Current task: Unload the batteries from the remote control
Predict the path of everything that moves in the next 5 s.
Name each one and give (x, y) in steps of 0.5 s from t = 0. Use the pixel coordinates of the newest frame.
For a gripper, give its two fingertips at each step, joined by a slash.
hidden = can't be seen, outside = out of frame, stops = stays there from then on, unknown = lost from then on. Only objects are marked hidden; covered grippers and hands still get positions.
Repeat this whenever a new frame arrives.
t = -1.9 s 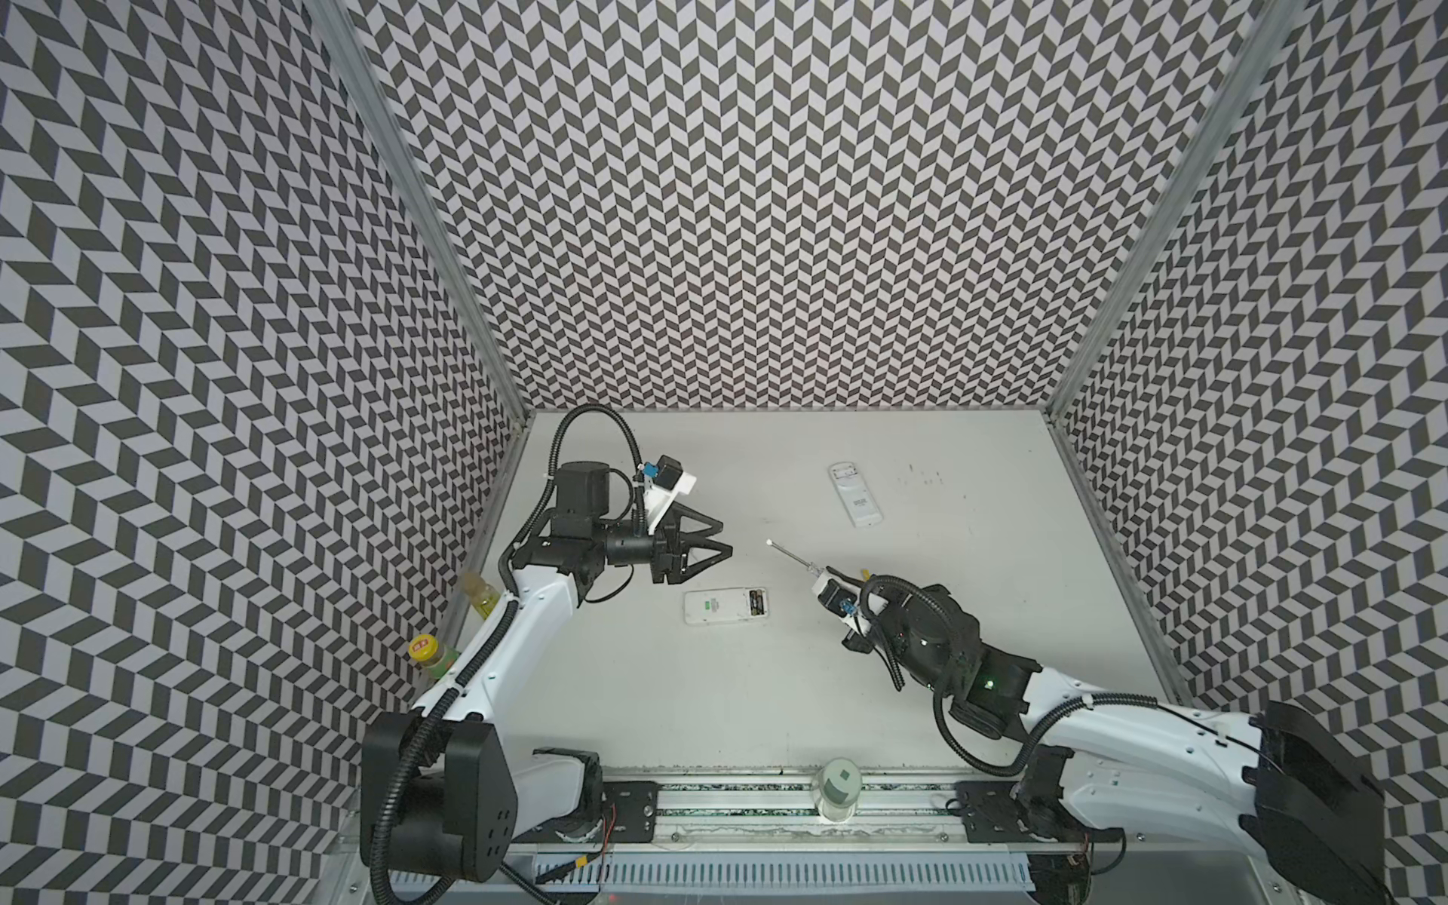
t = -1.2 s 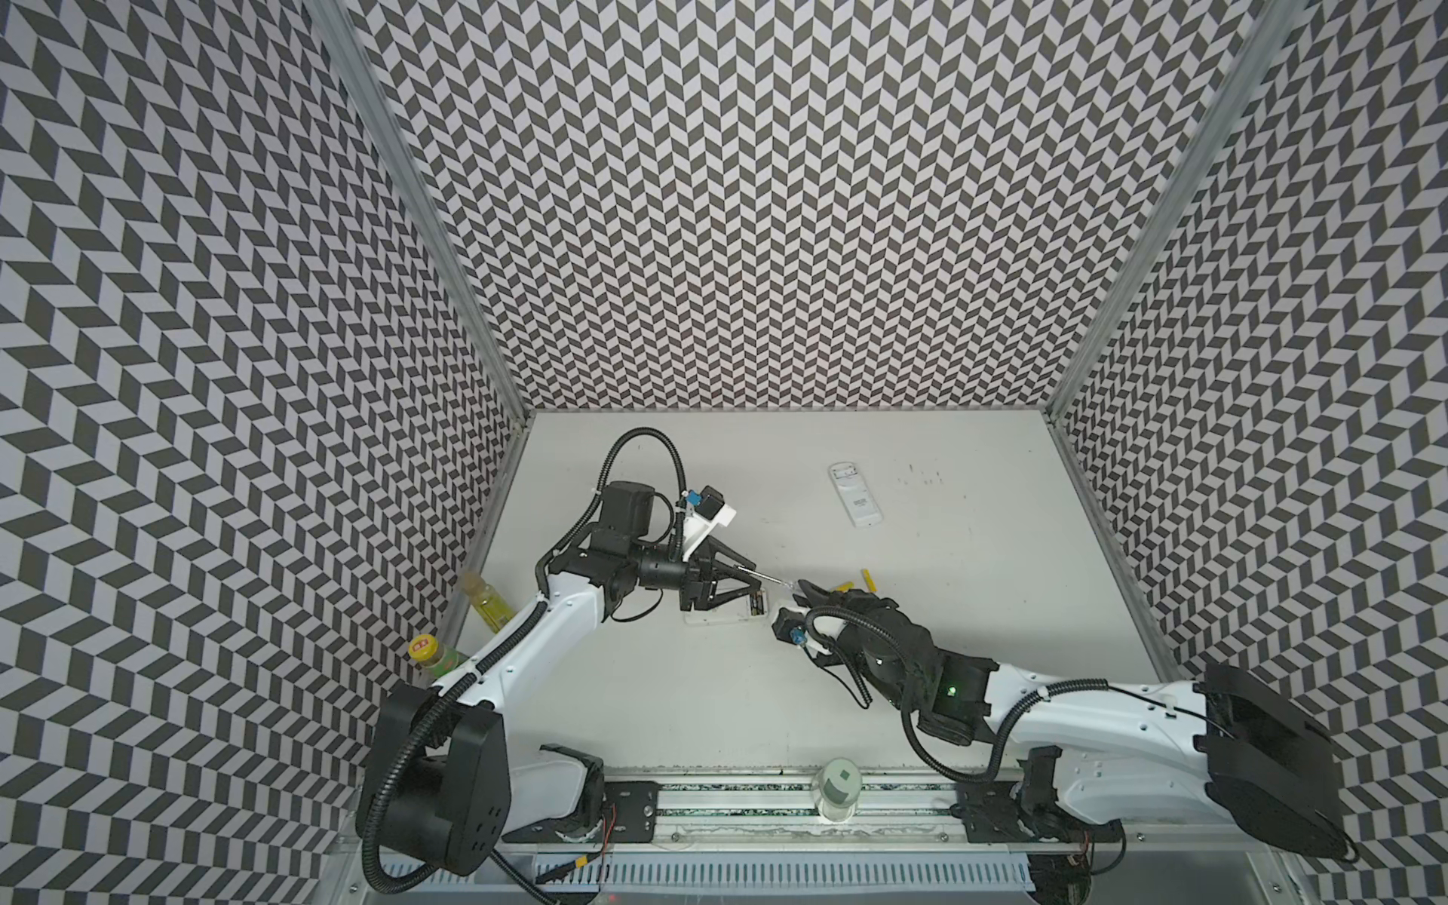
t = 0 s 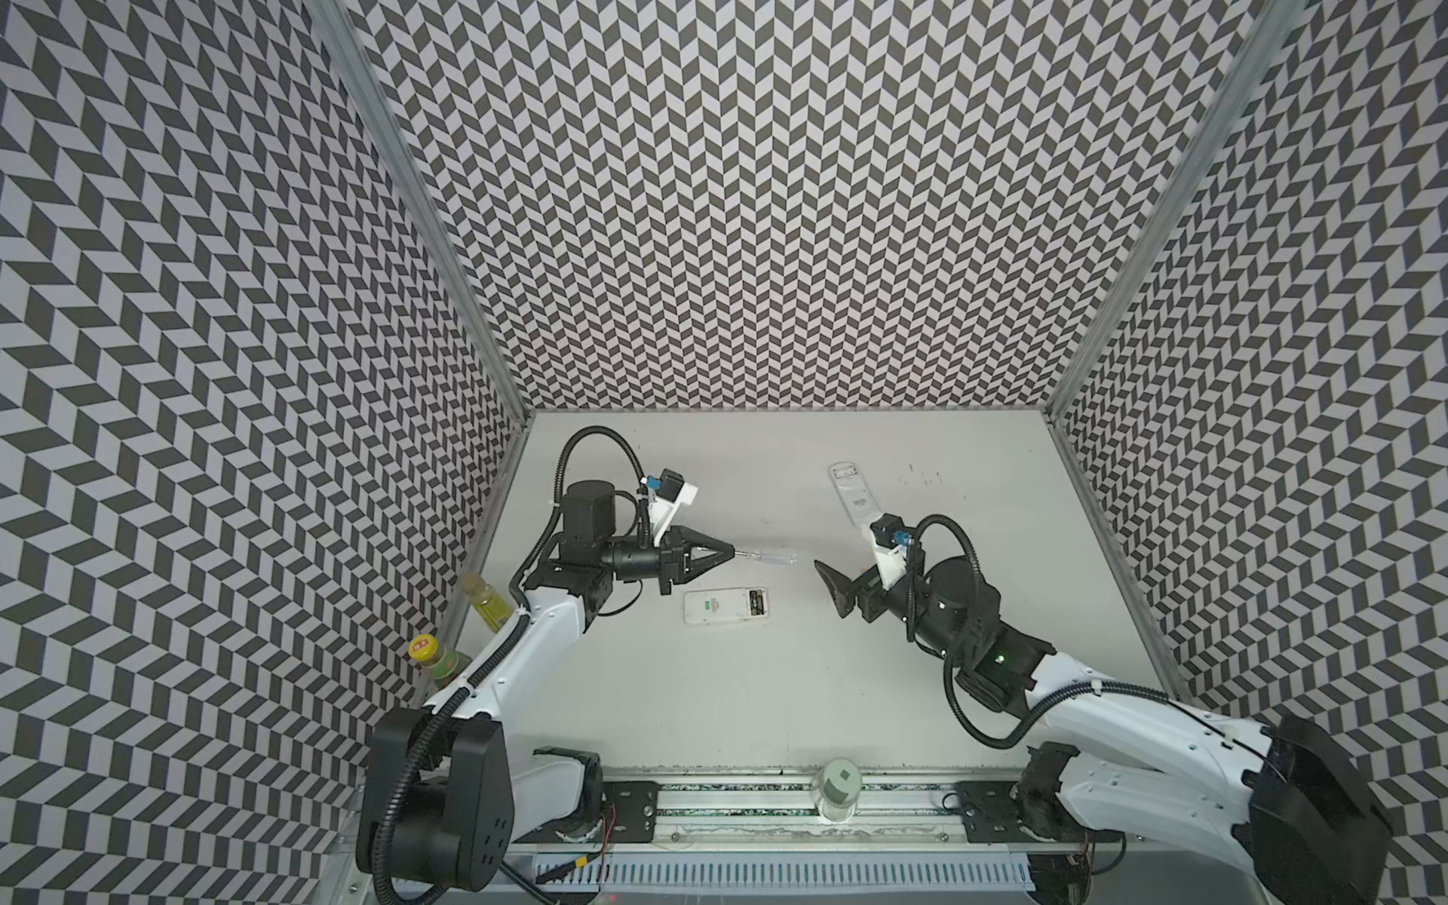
white remote control: (726, 604) (726, 604) (726, 604) (726, 604) (726, 604) (726, 604) (726, 604) (727, 608) (732, 627) (736, 646) (738, 654)
clear-handled screwdriver: (756, 554) (754, 553) (758, 555) (760, 556) (768, 554) (793, 555) (822, 567) (845, 580) (840, 594) (835, 608) (828, 638)
black battery: (760, 602) (760, 602) (760, 602) (760, 602) (760, 602) (760, 602) (760, 602) (761, 606) (766, 625) (772, 644) (774, 652)
black battery: (753, 602) (753, 602) (753, 602) (753, 602) (753, 602) (753, 602) (753, 602) (754, 606) (760, 625) (765, 644) (767, 652)
left gripper: (735, 554)/(735, 550) (734, 554)/(734, 550) (738, 557)/(738, 552) (741, 558)/(741, 554) (739, 553)/(734, 540) (733, 559)/(721, 530) (727, 598)/(720, 561) (723, 632)/(721, 590) (727, 649)/(726, 609) (731, 665)/(731, 628) (734, 672)/(734, 636)
right gripper: (814, 561)/(871, 563) (792, 555)/(821, 546) (773, 558)/(783, 547) (757, 557)/(762, 550) (765, 555)/(767, 550) (795, 557)/(798, 552) (820, 569)/(823, 563) (838, 582)/(843, 575) (833, 596)/(838, 590) (828, 610)/(832, 605) (821, 642)/(826, 636)

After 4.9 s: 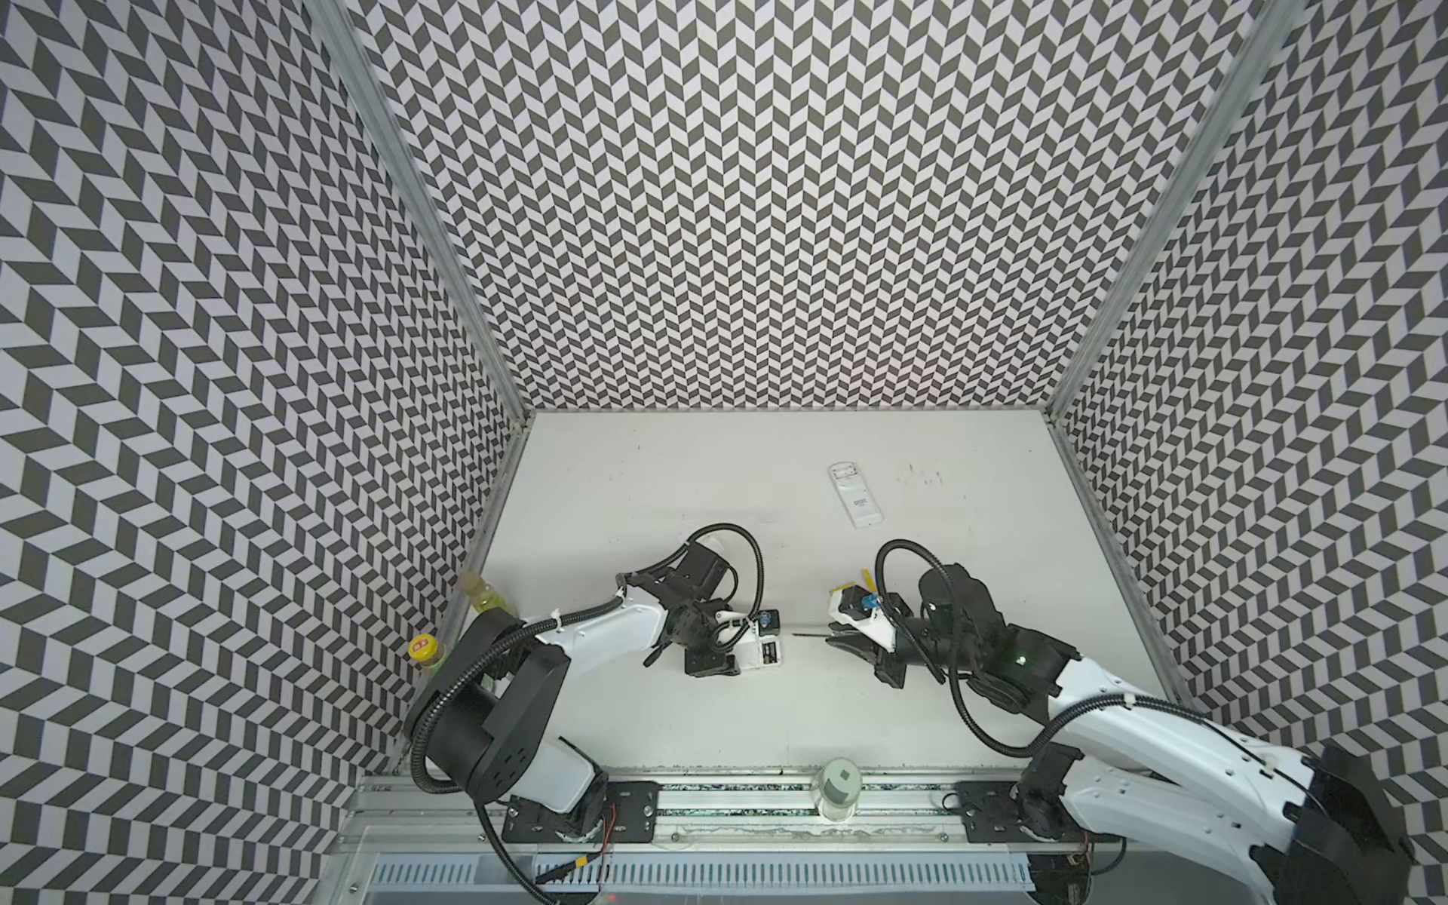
clear-handled screwdriver: (830, 636) (820, 648) (814, 656) stops
right gripper: (823, 640)/(828, 633) (811, 650)/(815, 645) (803, 657)/(808, 652) stops

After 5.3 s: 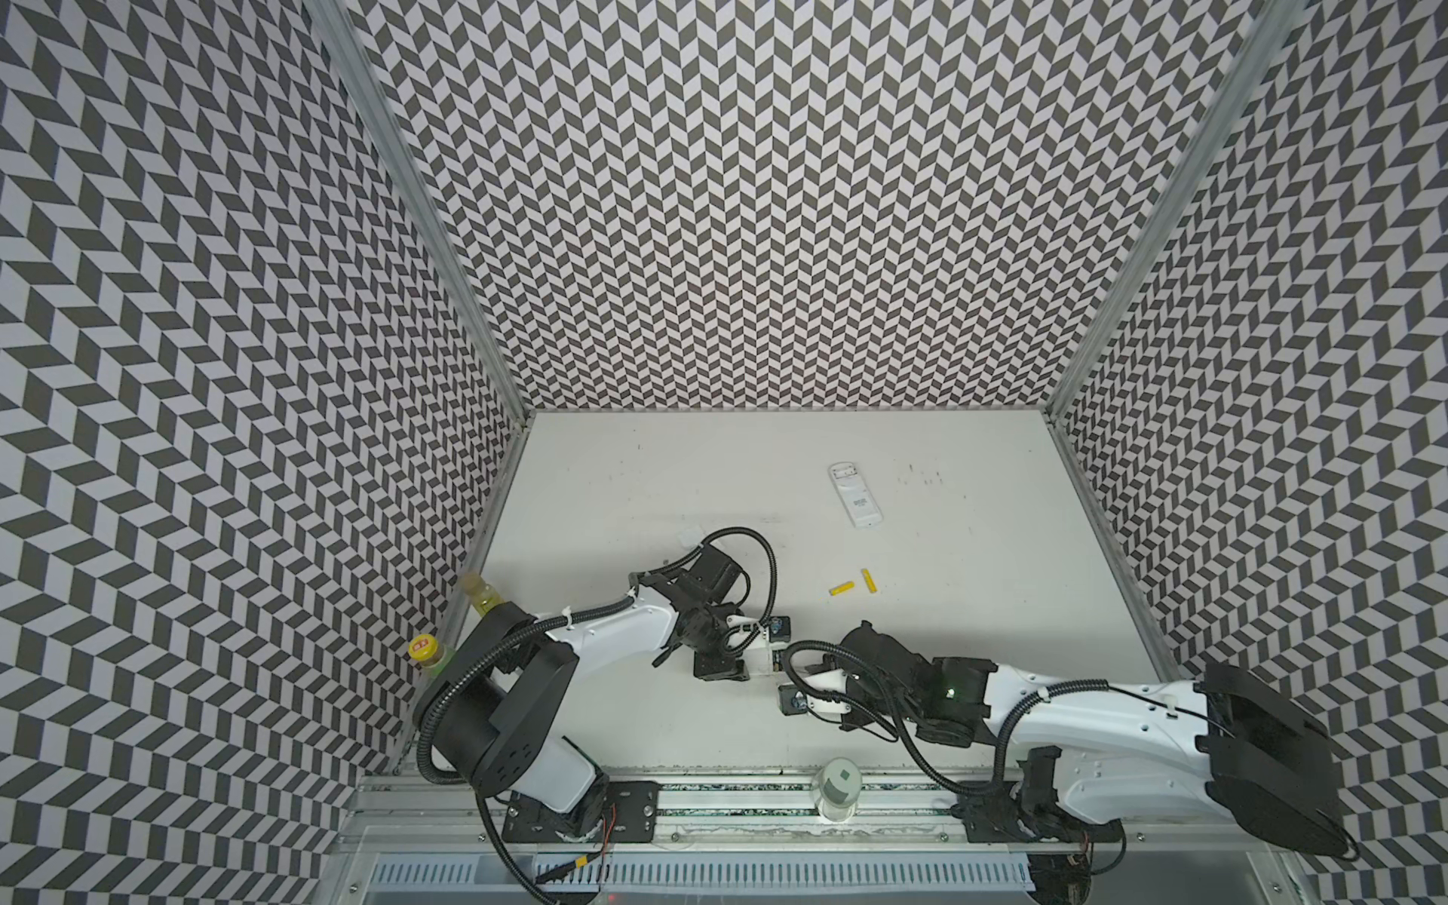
clear-handled screwdriver: (817, 667) (819, 661) (819, 665) (818, 665) (816, 665) (815, 666) (817, 669) (819, 657) (825, 635) (835, 622) (844, 597)
black battery: (783, 661) (783, 661) (783, 661) (783, 661) (783, 661) (783, 661) (783, 661) (783, 661) hidden (802, 615) (803, 613)
right gripper: (810, 670)/(812, 663) (812, 662)/(815, 655) (814, 667)/(817, 661) (813, 667)/(816, 661) (809, 667)/(811, 661) (808, 668)/(811, 661) (810, 671)/(812, 664) (810, 656)/(812, 649) (813, 633)/(816, 627) (823, 622)/(826, 615) (830, 597)/(835, 591)

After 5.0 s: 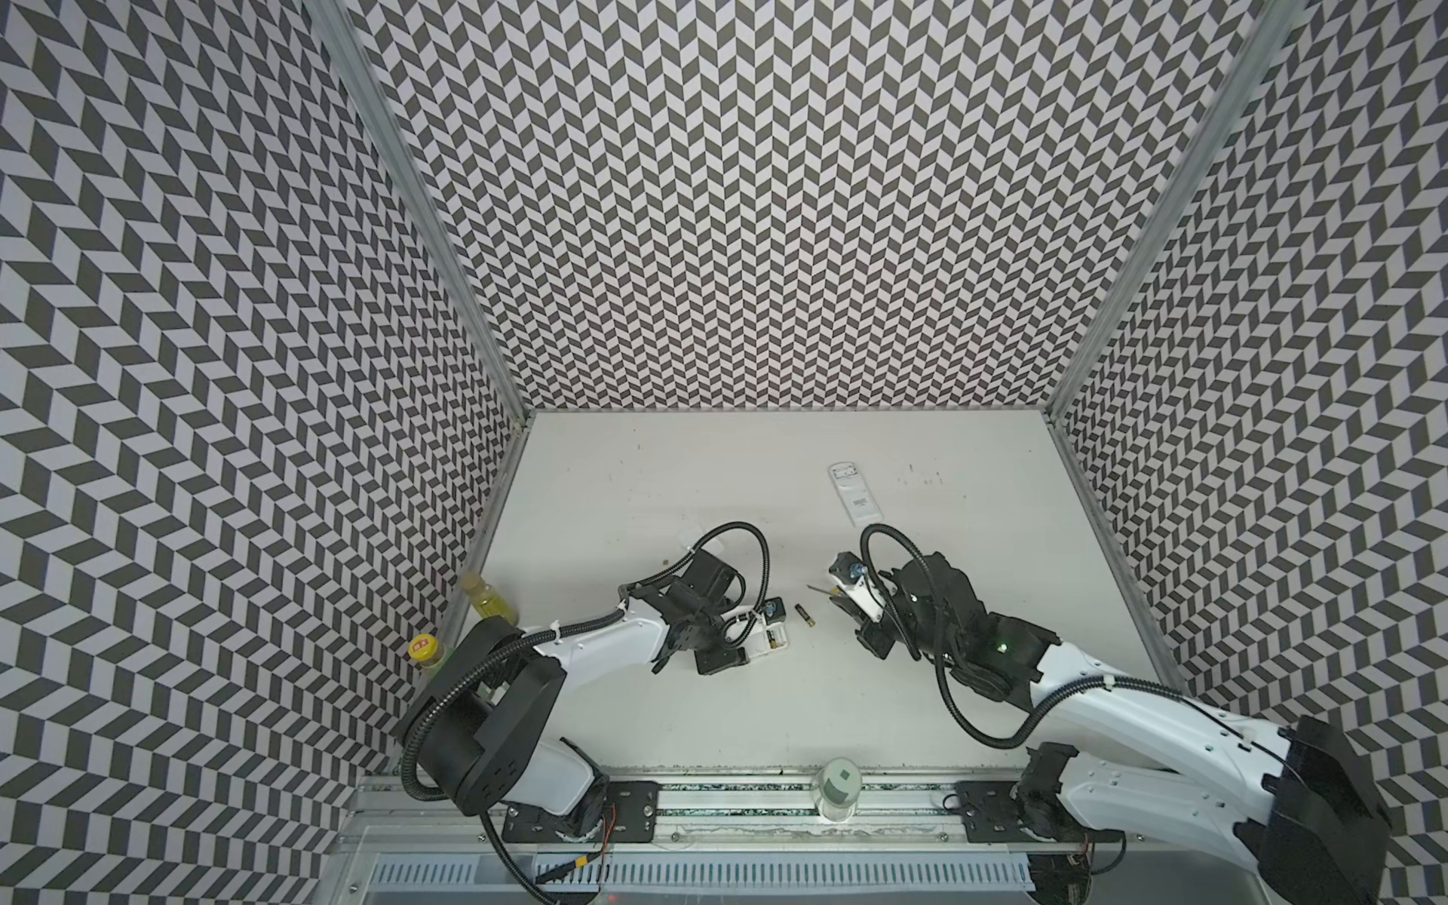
clear-handled screwdriver: (844, 597) (819, 602) (817, 606) (813, 614) stops
left gripper: (744, 663)/(735, 627) (744, 661)/(731, 615) (760, 656)/(747, 613) (770, 649)/(756, 609) stops
right gripper: (830, 597)/(835, 591) (803, 600)/(808, 595) (806, 609)/(808, 602) (802, 618)/(804, 611) stops

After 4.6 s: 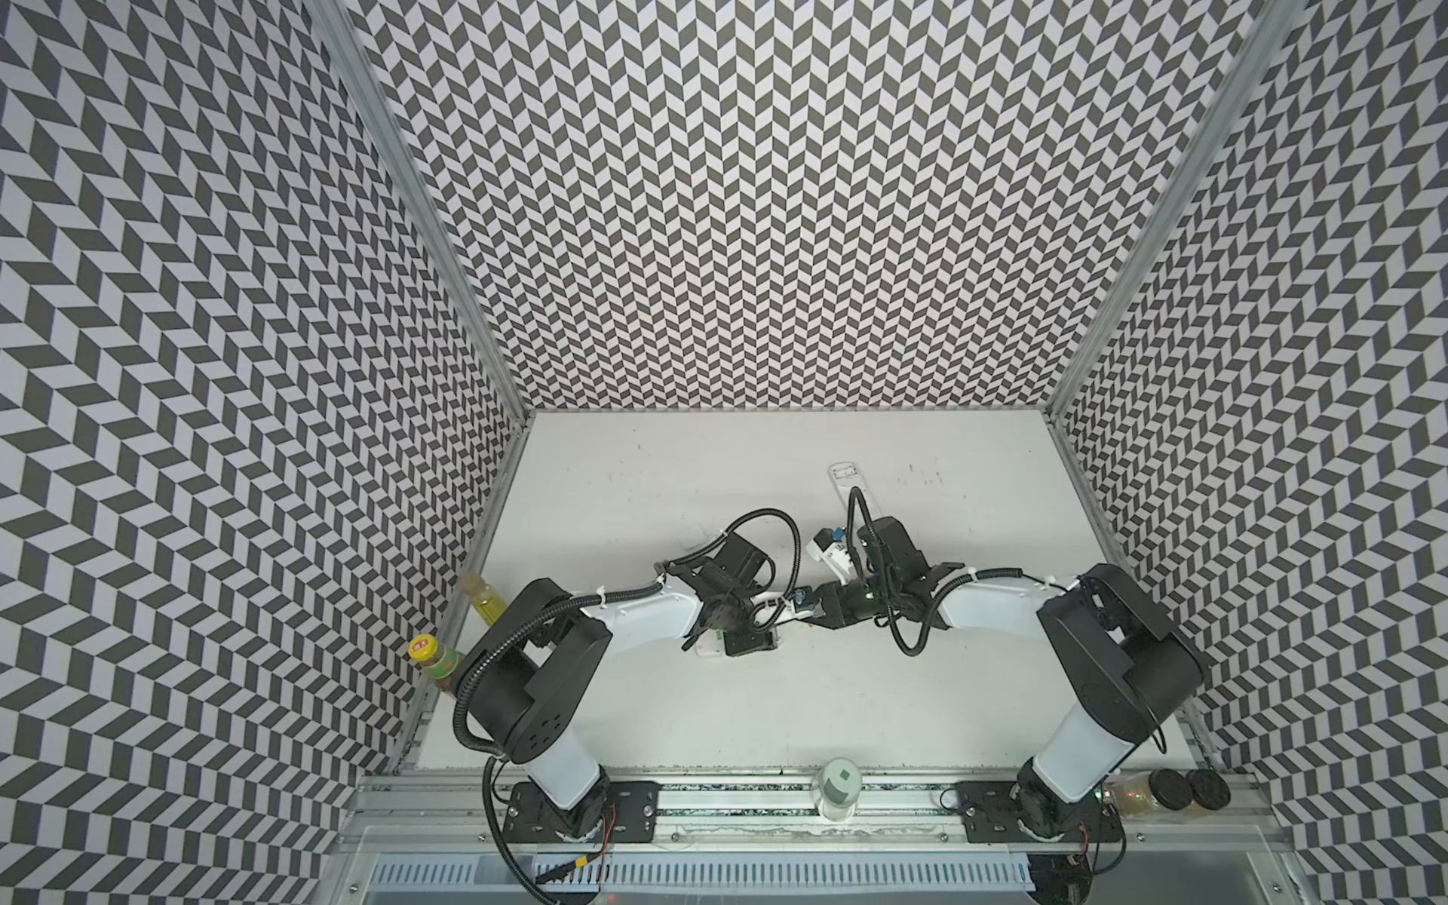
clear-handled screwdriver: (808, 618) (806, 620) (803, 624) (799, 628) (840, 601) (892, 566) (905, 570) (908, 583) (905, 590) stops
black battery: (767, 636) (767, 636) (771, 654) (775, 676) stops
left gripper: (774, 645)/(763, 609) (772, 647)/(761, 610) (771, 651)/(760, 613) (771, 655)/(760, 615) (756, 637)/(738, 604) (737, 613)/(711, 589) (712, 594)/(700, 565) (685, 575)/(693, 538) (672, 567)/(688, 524) (670, 565)/(685, 520) (670, 560)/(677, 519)
right gripper: (799, 620)/(801, 615) (795, 622)/(797, 617) (792, 626)/(795, 621) (790, 630)/(792, 626) (830, 602)/(834, 598) (881, 566)/(886, 562) (902, 560)/(911, 558) (915, 563)/(929, 564) (925, 555)/(947, 559) (934, 540)/(971, 547) (949, 530)/(1008, 534)

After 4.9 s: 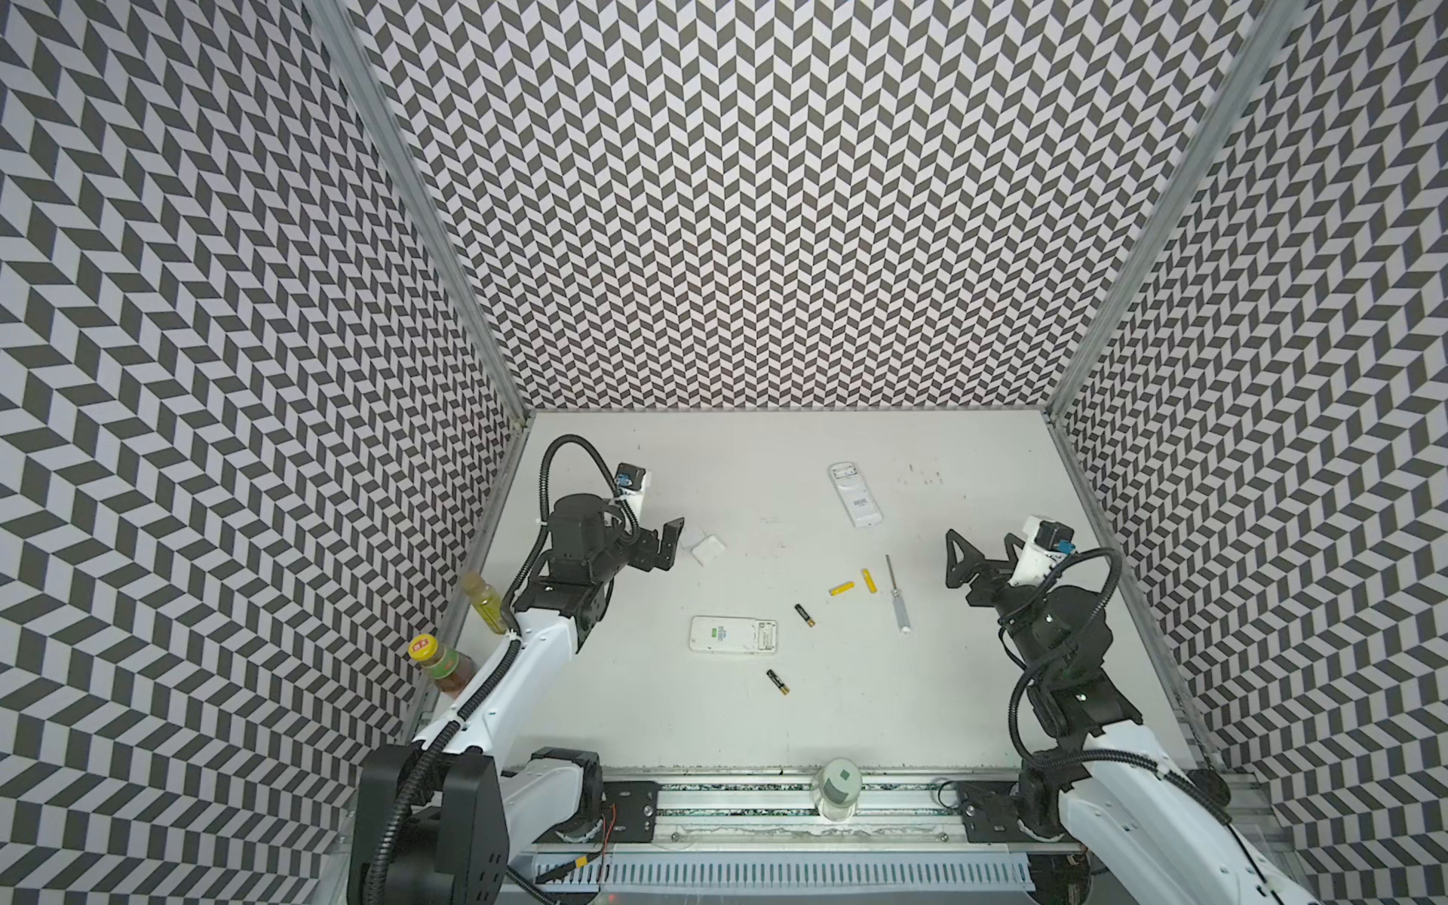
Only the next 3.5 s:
left gripper: (670, 563)/(683, 518) (670, 548)/(654, 523) (670, 532)/(625, 527) (658, 523)/(612, 521) (649, 516)/(602, 516) (649, 520)/(602, 520) (647, 532)/(600, 532) (638, 505)/(590, 505)

